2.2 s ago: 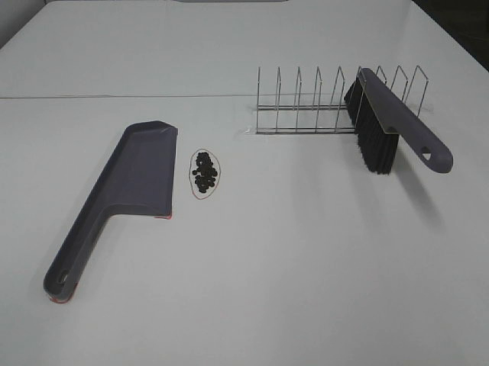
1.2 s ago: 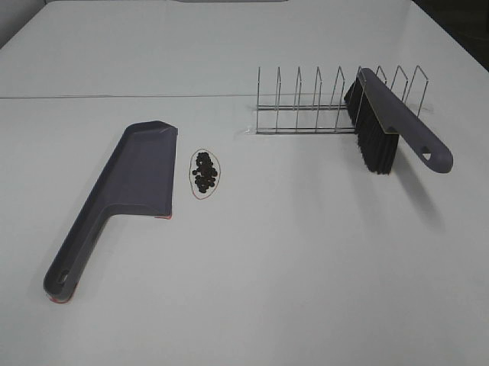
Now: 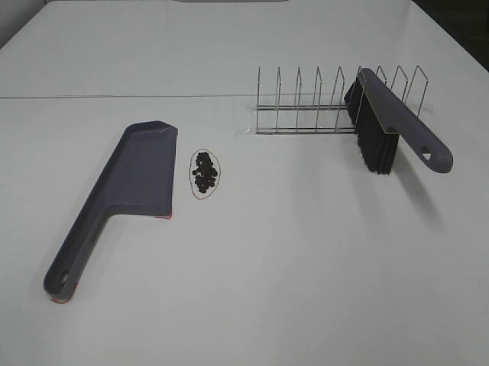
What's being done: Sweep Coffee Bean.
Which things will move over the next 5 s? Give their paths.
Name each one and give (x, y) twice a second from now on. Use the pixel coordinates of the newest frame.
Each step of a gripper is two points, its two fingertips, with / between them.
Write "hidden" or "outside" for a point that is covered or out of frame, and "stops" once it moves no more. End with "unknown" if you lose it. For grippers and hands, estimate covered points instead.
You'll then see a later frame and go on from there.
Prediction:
left gripper: outside outside outside outside outside outside outside (11, 187)/(63, 192) (28, 202)/(78, 207) (48, 222)/(97, 226) (61, 226)/(107, 230)

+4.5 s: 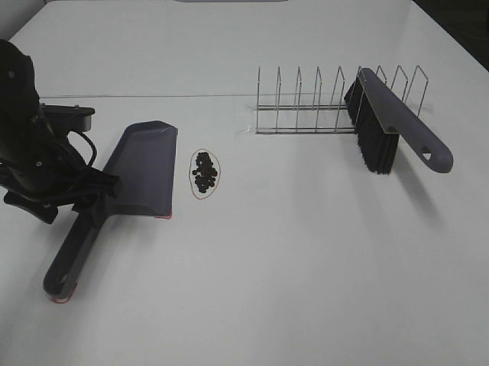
dark gray dustpan: (122, 194) (122, 194) (121, 194) (119, 180) (113, 140) stops
left gripper: (50, 223)/(98, 227) (62, 226)/(108, 230) (69, 226)/(105, 231) (71, 214)/(99, 219) (66, 177)/(95, 182) (62, 175)/(92, 181) stops

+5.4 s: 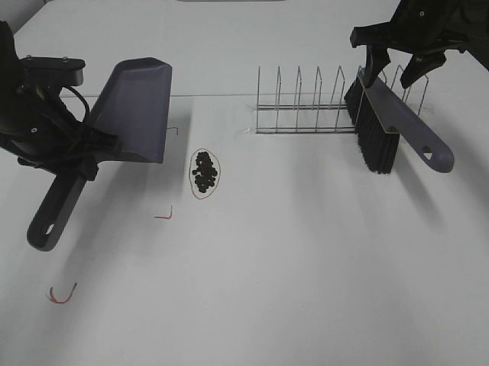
dark gray dustpan: (110, 137) (110, 137) (110, 137) (110, 137) (110, 137) (110, 137) (108, 143) (107, 150) (118, 180) (128, 197) (132, 201)
gray brush with black bristles: (390, 126) (390, 125) (387, 125) (392, 121) (398, 78) (411, 35) (427, 67) (444, 118) (446, 135) (443, 133) (420, 150)
left gripper: (62, 175)/(92, 181) (62, 175)/(92, 181) (62, 175)/(92, 181) (62, 175)/(92, 181) (62, 175)/(92, 181) (62, 175)/(92, 181) (60, 180)/(90, 186) (57, 186)/(87, 192) (69, 213)/(98, 218) (80, 231)/(108, 237) (84, 236)/(111, 242)
right gripper: (367, 87)/(404, 88) (364, 110)/(398, 110) (365, 122)/(389, 121) (371, 125)/(395, 123) (377, 81)/(402, 78) (386, 33)/(415, 30) (403, 70)/(433, 67) (423, 128)/(453, 125) (423, 146)/(455, 142) (419, 144)/(452, 141) (394, 157)/(424, 153)

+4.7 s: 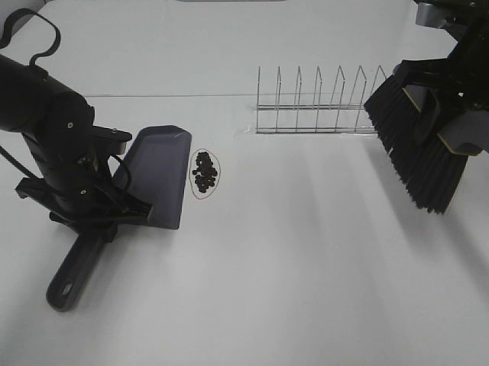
gray brush with black bristles: (442, 133) (409, 159) (373, 180) (321, 184) (264, 188) (196, 186) (196, 172) (247, 107) (344, 67) (442, 70) (446, 111)
pile of coffee beans: (204, 172) (204, 172) (204, 172) (204, 172) (204, 172) (146, 184) (137, 187) stops
right gripper: (418, 143)/(451, 140) (383, 164)/(411, 159) (347, 182)/(371, 174) (297, 187)/(320, 180) (240, 191)/(263, 184) (177, 177)/(199, 170) (180, 169)/(204, 162) (223, 111)/(252, 102) (313, 74)/(344, 67) (419, 82)/(452, 78) (424, 120)/(455, 116)

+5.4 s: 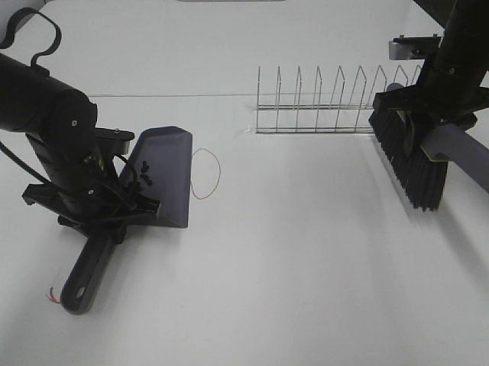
gray brush with black bristles: (431, 149) (429, 143) (429, 140) (419, 137) (405, 133) (397, 128) (391, 125) stops
right gripper: (408, 155)/(436, 150) (408, 148)/(434, 144) (408, 146)/(434, 141) (399, 143)/(424, 139) (385, 138)/(410, 134) (377, 132)/(401, 128) (371, 127)/(398, 124) (367, 124)/(402, 121) (365, 99)/(407, 97) (365, 69)/(413, 70) (392, 59)/(448, 64)

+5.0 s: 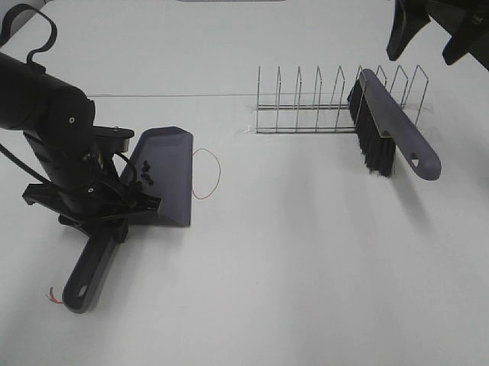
dark gray dustpan: (140, 201) (162, 199) (180, 200) (182, 203) stops
pile of coffee beans: (138, 187) (158, 186) (175, 188) (175, 195) (176, 201) stops
left gripper: (93, 238)/(121, 242) (115, 238)/(143, 242) (133, 241)/(162, 244) (125, 230)/(167, 234) (100, 209)/(158, 216) (37, 175)/(104, 189) outside outside outside outside outside

